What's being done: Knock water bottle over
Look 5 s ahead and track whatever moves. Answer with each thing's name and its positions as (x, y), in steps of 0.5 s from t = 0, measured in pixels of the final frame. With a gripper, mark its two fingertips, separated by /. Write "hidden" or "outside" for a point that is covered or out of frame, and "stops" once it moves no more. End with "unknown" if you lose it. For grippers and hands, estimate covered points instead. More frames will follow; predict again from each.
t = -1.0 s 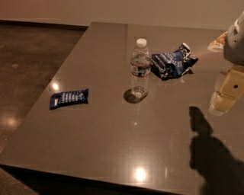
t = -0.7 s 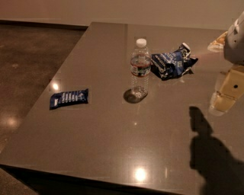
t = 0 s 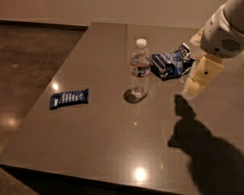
clear plastic water bottle: (140, 69) (140, 69) (140, 69) (140, 69) (140, 69) (141, 68) (148, 66) (156, 66) (162, 71) (165, 75) (166, 80)
robot gripper: (187, 97)/(191, 42) (167, 92)/(177, 42) (149, 88)/(163, 44) (136, 84)/(150, 48) (131, 80)/(140, 54) (133, 74)/(136, 62) (140, 70)/(143, 59) (148, 71)/(150, 60) (154, 77)/(155, 65) (156, 82)/(157, 70) (158, 87)/(159, 75)

